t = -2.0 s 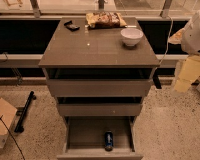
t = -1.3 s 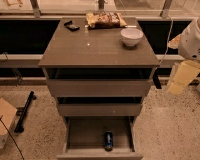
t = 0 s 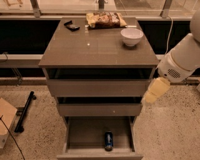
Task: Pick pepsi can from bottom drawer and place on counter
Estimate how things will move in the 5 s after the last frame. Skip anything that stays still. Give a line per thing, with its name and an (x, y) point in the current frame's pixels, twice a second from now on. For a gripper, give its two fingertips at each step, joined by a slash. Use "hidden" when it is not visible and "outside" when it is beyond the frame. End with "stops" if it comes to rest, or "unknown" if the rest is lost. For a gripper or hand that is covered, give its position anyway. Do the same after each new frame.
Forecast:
robot gripper with yellow fingers: (146, 103)/(158, 66) (131, 105)/(149, 74) (121, 107)/(144, 82) (115, 109)/(140, 89) (111, 110)/(136, 96) (106, 112)/(132, 103) (105, 114)/(131, 106) (102, 116)/(127, 111) (101, 118)/(125, 117) (100, 119)/(124, 118) (98, 122)/(123, 123)

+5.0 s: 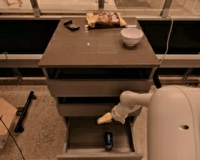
robot gripper with yellow fingers: (98, 122)/(123, 123) (98, 124)/(123, 126) (98, 125)/(122, 128) (98, 126)/(122, 131) (98, 128)/(122, 134) (98, 131)/(121, 137) (97, 134)/(121, 140) (100, 136)/(117, 141) (103, 138)/(114, 142) (103, 138)/(113, 142) (102, 138)/(112, 142)

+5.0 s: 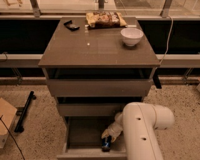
blue pepsi can: (107, 142) (109, 142) (112, 141) (115, 136) (118, 132) (128, 129) (142, 124) (148, 115) (155, 106) (157, 97) (150, 86)
robot gripper with yellow fingers: (102, 138)/(112, 142) (104, 138)/(115, 143) (107, 137)/(117, 143) (111, 133)/(119, 137) (113, 130)/(119, 132) (124, 129)/(128, 127) (138, 125)/(142, 122) (145, 117)/(149, 113) (151, 109)/(156, 103) (153, 100)/(158, 94) (146, 91)/(150, 83)

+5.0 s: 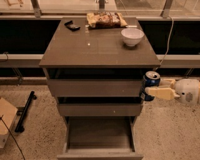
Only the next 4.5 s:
blue pepsi can: (150, 86) (140, 77) (129, 66) (118, 55) (111, 46) (111, 41) (116, 39) (122, 42) (123, 43) (121, 43)
robot gripper with yellow fingers: (146, 91)/(150, 83) (136, 82)/(141, 73) (126, 72)/(131, 62) (114, 61)/(120, 52) (106, 52)/(112, 42) (105, 46)/(113, 38) (110, 42)/(116, 37) (116, 45)/(122, 39) (117, 46)/(124, 39) (113, 47)/(124, 37)

